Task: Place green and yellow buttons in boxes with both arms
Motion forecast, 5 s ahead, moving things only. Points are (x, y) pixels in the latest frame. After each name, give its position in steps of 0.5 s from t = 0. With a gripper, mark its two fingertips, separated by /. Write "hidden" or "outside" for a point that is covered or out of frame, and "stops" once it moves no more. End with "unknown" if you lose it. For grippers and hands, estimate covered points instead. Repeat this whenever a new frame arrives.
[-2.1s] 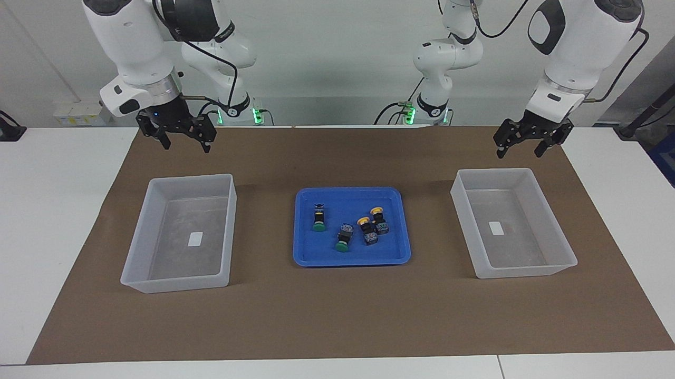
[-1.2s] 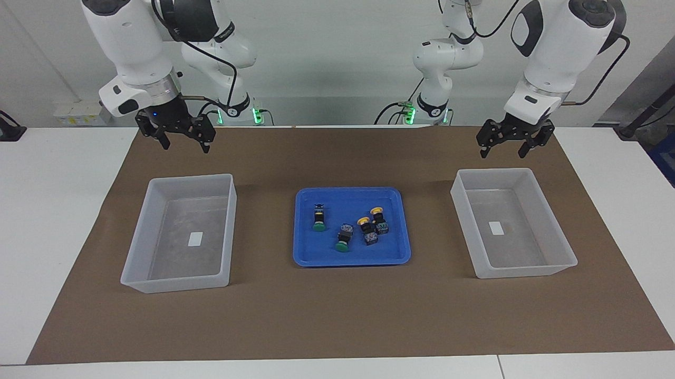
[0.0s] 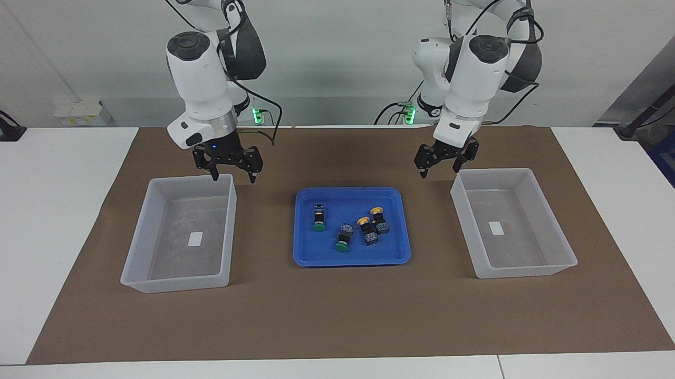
green push button: (319, 218) (319, 218) (319, 218) (319, 218) (319, 218) (319, 218) (267, 215) (217, 220) (187, 235) (174, 245) (169, 251)
yellow push button: (380, 220) (380, 220) (380, 220) (380, 220) (380, 220) (380, 220) (380, 220) (380, 222) (386, 221) (408, 217) (470, 213)
robot's left gripper: (424, 177)/(454, 172) (400, 194)/(426, 187) (399, 195)/(425, 188) (398, 198)/(424, 190) (380, 206)/(400, 201) (370, 217)/(388, 213) (369, 219)/(380, 217) (371, 221)/(382, 218) (389, 216)/(401, 212) (419, 209)/(430, 204) (489, 206)/(500, 200)
robot's right gripper: (219, 179)/(252, 181) (259, 196)/(290, 197) (286, 209)/(316, 208) (301, 215)/(330, 213) (309, 218)/(331, 217) (312, 219)/(321, 219) (263, 214)/(273, 215) (196, 223)/(208, 222) (174, 245)/(186, 244) (164, 246)/(175, 246) (161, 253)/(176, 253)

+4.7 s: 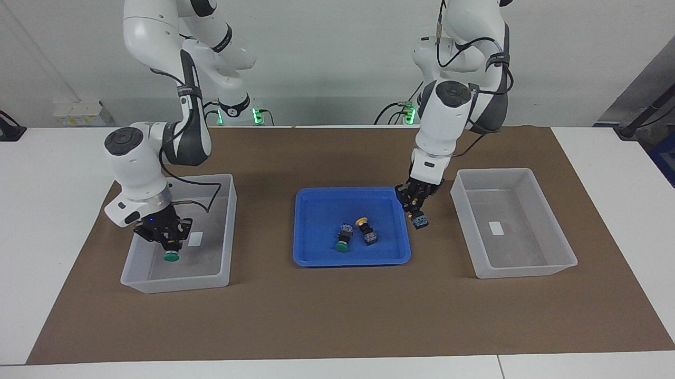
green push button: (344, 238) (344, 238) (344, 238) (344, 238) (344, 238) (344, 238) (344, 238) (344, 238) (296, 237) (237, 236) (201, 241)
yellow push button: (417, 216) (499, 212) (521, 215) (502, 225) (488, 231) stops
robot's left gripper: (442, 208)/(452, 203) (509, 204)/(520, 200) (506, 210)/(517, 207) (493, 220)/(504, 217) (479, 225)/(495, 222) (478, 220)/(503, 216) (465, 215)/(489, 210) (436, 216)/(457, 208) (411, 219)/(429, 211) (378, 227)/(395, 221) (365, 238)/(381, 232)
robot's right gripper: (162, 250)/(173, 250) (159, 253)/(178, 253) (173, 240)/(205, 239) (228, 220)/(259, 221) (282, 223)/(312, 228) (319, 229)/(347, 235) (330, 234)/(357, 238) (334, 238)/(347, 240) (315, 238)/(328, 240) (230, 235)/(245, 237) (188, 242)/(202, 242)

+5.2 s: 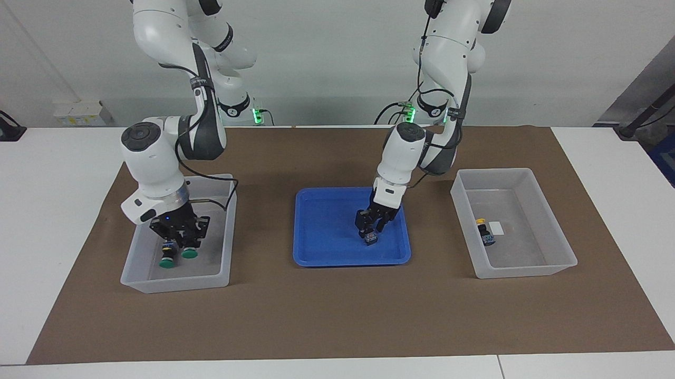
yellow push button: (367, 231) (367, 231) (369, 228) (403, 215) (470, 213) (522, 222) (505, 232) stops
robot's left gripper: (362, 238)/(378, 232) (361, 238)/(372, 234) (364, 234)/(376, 230) (413, 216)/(426, 210) (501, 216)/(515, 213) (512, 228)/(526, 226) (498, 236)/(512, 235) (494, 238)/(515, 235) (505, 231)/(531, 229) (514, 218)/(542, 216) (503, 212)/(535, 210)
robot's right gripper: (182, 244)/(197, 244) (182, 247)/(196, 247) (171, 246)/(194, 245) (155, 216)/(189, 219) (180, 177)/(215, 182) stops

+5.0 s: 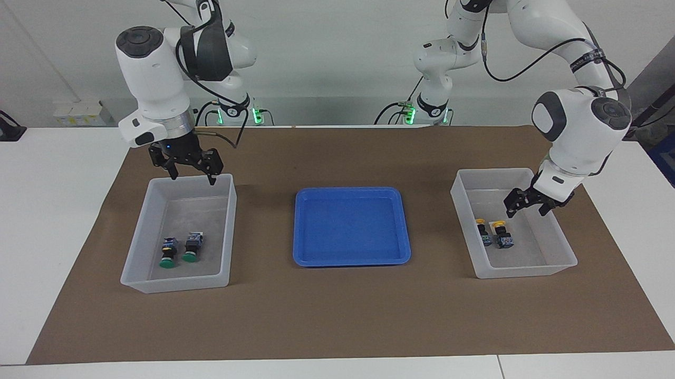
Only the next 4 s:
robot's left gripper: (504, 212)/(536, 210) (498, 201)/(531, 199) (500, 194)/(533, 192) (501, 193)/(534, 191) (501, 192)/(535, 190) (505, 192)/(540, 191) (514, 185)/(550, 184) (515, 178)/(551, 177) (510, 179)/(545, 177)
robot's right gripper: (176, 177)/(211, 182) (176, 177)/(211, 182) (176, 177)/(211, 182) (176, 177)/(211, 182) (176, 177)/(211, 182) (176, 177)/(211, 182) (175, 178)/(210, 183) (176, 164)/(211, 168) (177, 156)/(212, 160)

